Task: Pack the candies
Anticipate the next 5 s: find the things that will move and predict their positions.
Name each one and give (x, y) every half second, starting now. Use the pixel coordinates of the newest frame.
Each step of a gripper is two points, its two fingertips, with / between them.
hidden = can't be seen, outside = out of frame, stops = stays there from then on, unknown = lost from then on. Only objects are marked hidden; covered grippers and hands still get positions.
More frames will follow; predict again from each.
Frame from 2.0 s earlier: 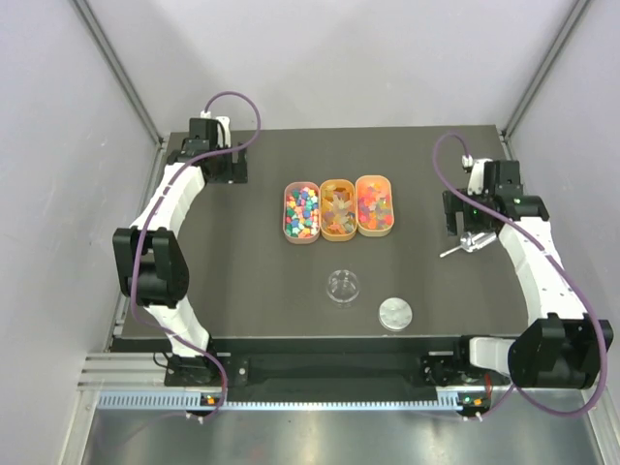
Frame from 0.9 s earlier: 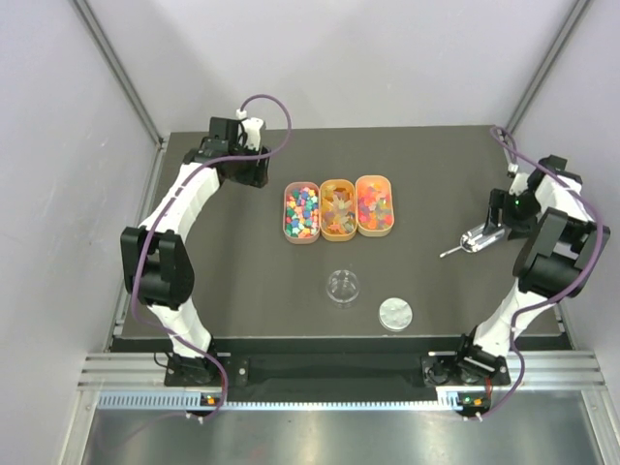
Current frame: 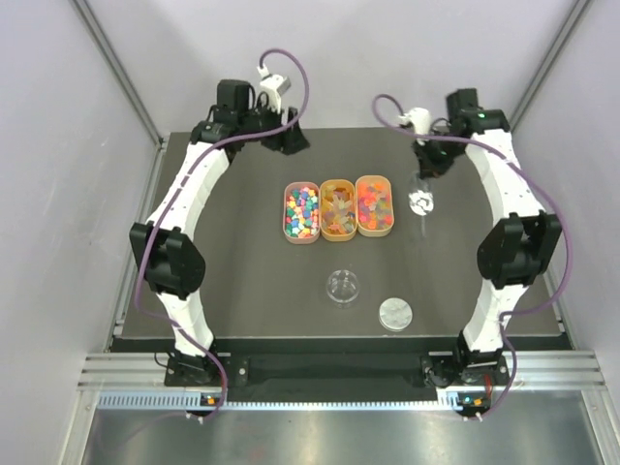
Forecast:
metal scoop: (420, 200) (390, 185) (376, 177) (375, 181) (376, 182) (365, 174) (321, 152) (318, 151) (314, 150) (310, 152) (307, 155)
robot's left gripper: (292, 137)/(309, 145) (335, 145)/(343, 152) (361, 165)/(364, 169) (364, 166)/(365, 168) (365, 170)/(365, 170) (363, 165)/(363, 165) (301, 141)/(301, 141) (304, 148)/(304, 148) (298, 145)/(298, 145) (295, 147)/(295, 147) (293, 150)/(293, 150)
robot's right gripper: (423, 177)/(424, 176) (382, 159)/(382, 159) (374, 156)/(374, 155) (371, 158)/(371, 158) (370, 160)/(370, 160) (363, 165)/(375, 148) (390, 185)/(402, 169) (332, 205)/(338, 192) (326, 164)/(331, 158) (318, 174)/(323, 166) (318, 172)/(321, 168)

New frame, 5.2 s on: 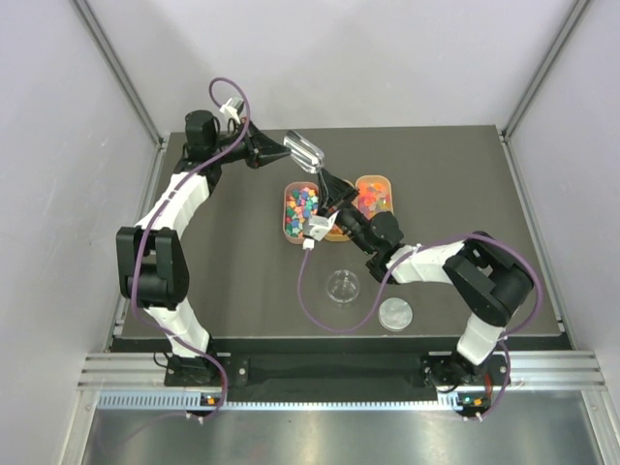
metal scoop: (306, 155) (308, 134) (349, 170) (386, 197) (396, 199) (388, 207) (384, 215) stops
robot's left gripper: (292, 150)/(292, 150) (285, 159)/(291, 147) (256, 140)/(273, 140) (275, 148)/(294, 153) (295, 139)/(312, 145) (339, 149)/(339, 149) (367, 139)/(367, 139) (370, 147)/(370, 147) (374, 159)/(374, 159) (376, 171)/(376, 171) (378, 173)/(378, 173)
robot's right gripper: (319, 171)/(320, 169) (320, 147)/(322, 145) (378, 123)/(380, 121) (397, 191)/(400, 191) (400, 194)/(403, 194) (393, 198)/(395, 198) (385, 211)/(388, 212) (382, 217)/(385, 217) (384, 218)/(386, 218) (382, 216)/(385, 216) (382, 227)/(384, 227)

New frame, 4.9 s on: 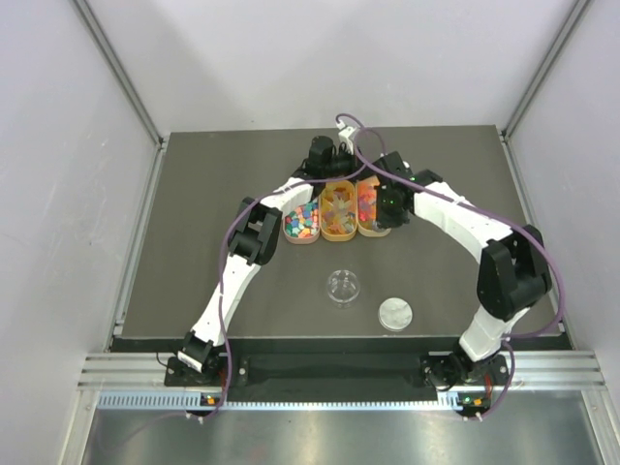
metal scoop: (383, 219) (382, 218) (381, 216) (379, 209) (377, 205) (375, 212) (372, 220) (374, 260) (371, 279) (368, 275) (363, 264)
robot's left gripper: (378, 172)/(378, 172) (381, 175)/(381, 175) (383, 178)/(383, 178) (381, 179)/(384, 181) (365, 162)/(373, 166) (310, 153)/(323, 157) (285, 140)/(299, 145) (267, 161)/(280, 165) (264, 165)/(276, 169) stops
robot's right gripper: (382, 226)/(385, 226) (382, 233)/(384, 233) (380, 228)/(383, 228) (380, 229)/(383, 229) (381, 225)/(384, 225) (381, 210)/(384, 209) (395, 226)/(396, 223) (406, 266)/(406, 263) (403, 269)/(403, 267) (402, 259)/(401, 256) (401, 245)/(400, 242)

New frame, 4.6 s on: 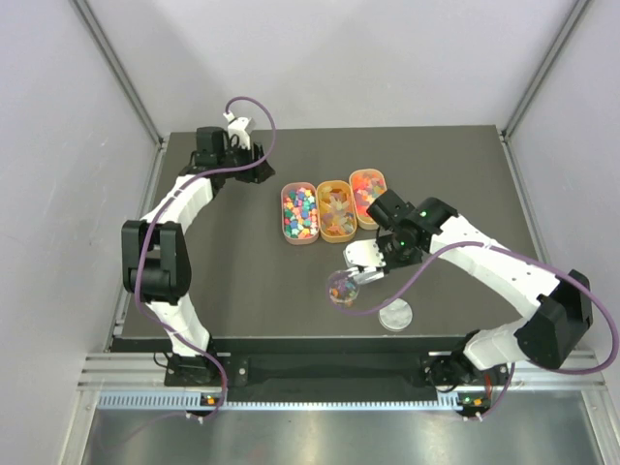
metal scoop: (367, 274) (361, 260) (355, 245) (349, 233) (346, 233) (344, 232) (343, 230) (340, 227) (340, 223) (338, 217) (336, 212)
robot's left gripper: (261, 169)/(274, 171) (267, 164)/(277, 166) (290, 152)/(298, 154) (313, 156)/(321, 159) (329, 159)/(336, 163) (332, 173)/(337, 175) (334, 175)/(337, 176) (337, 178)/(337, 178) stops
robot's right gripper: (404, 259)/(403, 256) (385, 222)/(385, 219) (368, 220)/(370, 218) (362, 248)/(364, 247) (356, 247)/(358, 247) (353, 243)/(356, 243) (353, 242)/(355, 242) (349, 243)/(351, 242) (349, 241)/(352, 241) (345, 235)/(347, 234) (344, 235)/(346, 235)

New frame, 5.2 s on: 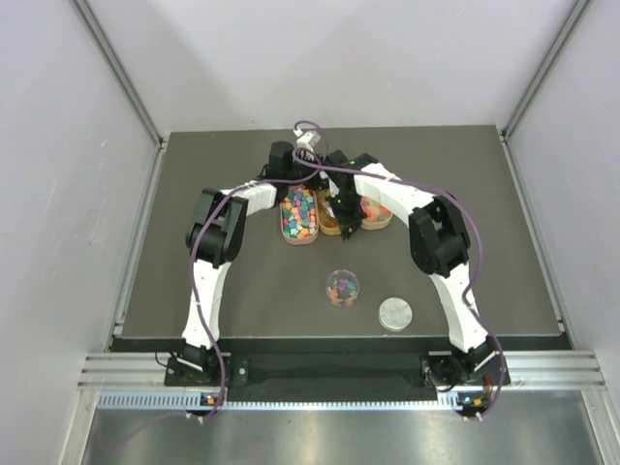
metal scoop: (335, 210) (332, 204) (328, 193) (333, 192) (348, 208) (362, 246) (365, 272) (362, 278) (373, 233) (392, 173) (398, 158)
robot's left gripper: (335, 180)/(341, 181) (306, 159)/(314, 161) (273, 157)/(281, 158) (273, 163)/(282, 165) (250, 150)/(260, 152) (250, 168)/(259, 170) (247, 170)/(257, 172) (244, 174)/(253, 175) (245, 189)/(248, 189) (257, 212)/(257, 212) (288, 204)/(288, 204)
robot's right gripper: (346, 237)/(348, 237) (347, 237)/(349, 236) (339, 216)/(342, 216) (350, 217)/(352, 216) (380, 221)/(382, 219) (410, 250)/(410, 247) (408, 259)/(408, 256) (414, 260)/(413, 257) (430, 201)/(431, 198) (420, 185)/(422, 183) (409, 184)/(411, 183)

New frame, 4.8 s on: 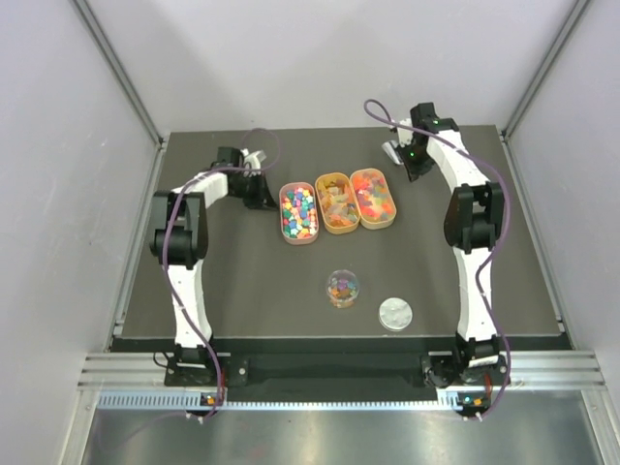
metal scoop: (395, 155) (405, 166) (414, 172) (419, 167) (421, 165) (427, 167) (432, 170) stops
pink tray of multicolored star candies: (298, 213) (319, 220) (331, 238) (333, 245) (333, 245) (334, 242) (335, 239) (331, 231) (332, 219) (346, 221) (355, 224)
yellow tray of pale gummies: (337, 203) (364, 212) (379, 220) (382, 223) (382, 223) (383, 222) (385, 221) (386, 221) (386, 221) (386, 221) (391, 220)
peach tray of orange and red gummies: (373, 199) (400, 207) (414, 212) (417, 213) (417, 213) (418, 213) (420, 212) (420, 212) (420, 212) (421, 212) (426, 211)
robot's left gripper: (278, 208)/(278, 208) (308, 205)/(308, 205) (349, 220)/(349, 220) (297, 202)/(306, 207) (334, 212)/(338, 219) (333, 226)/(336, 231) (334, 220)/(334, 220) (319, 217)/(319, 217) (315, 209)/(315, 209) (326, 218)/(326, 218) (335, 220)/(340, 217)
robot's right gripper: (412, 180)/(414, 179) (412, 190)/(414, 189) (430, 200)/(432, 199) (433, 192)/(435, 192) (436, 191)/(439, 190) (440, 195)/(442, 195) (445, 197)/(447, 196) stops

